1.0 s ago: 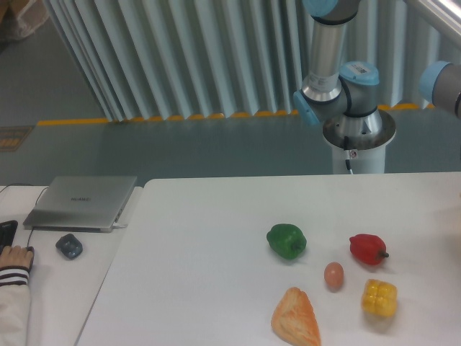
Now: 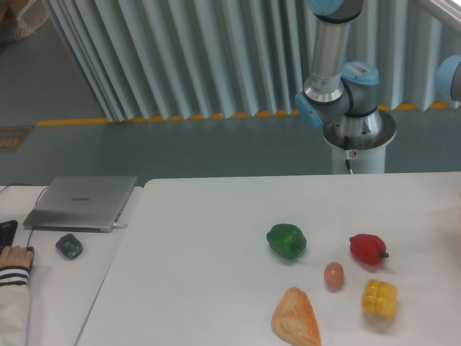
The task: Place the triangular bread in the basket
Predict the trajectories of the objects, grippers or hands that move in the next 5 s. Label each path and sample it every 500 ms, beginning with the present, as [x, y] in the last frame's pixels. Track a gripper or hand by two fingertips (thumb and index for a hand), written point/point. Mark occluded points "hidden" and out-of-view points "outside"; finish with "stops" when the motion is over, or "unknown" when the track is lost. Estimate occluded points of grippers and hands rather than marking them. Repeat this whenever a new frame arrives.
triangular bread: [296, 319] [296, 319] [296, 319] [296, 319] [296, 319] [296, 319] [296, 319] [296, 319] [296, 319] [293, 319] [297, 310]
human hand: [1, 258]/[8, 247] outside outside outside [0, 257]/[9, 247] [5, 258]/[15, 245] [6, 259]/[15, 247] stops
gripper: outside outside outside [459, 267]/[438, 236] [398, 257]/[381, 228] [355, 279]/[330, 254] [315, 302]/[291, 278] [302, 318]/[279, 293] [303, 323]/[281, 299] [298, 317]/[290, 308] [302, 306]/[295, 299]

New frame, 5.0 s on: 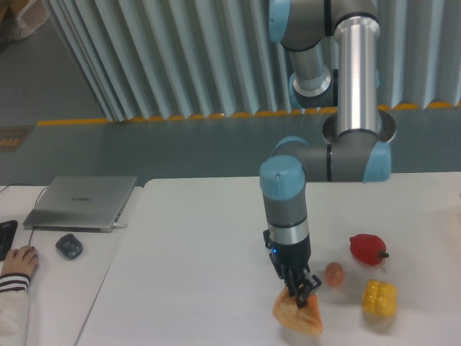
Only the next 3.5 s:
triangular bread: [297, 310] [330, 269] [367, 250] [405, 231] hidden hidden hidden hidden
gripper: [302, 306]/[295, 299] [334, 263]/[325, 257] [363, 246]/[356, 238] [405, 230]/[402, 220] outside outside outside outside

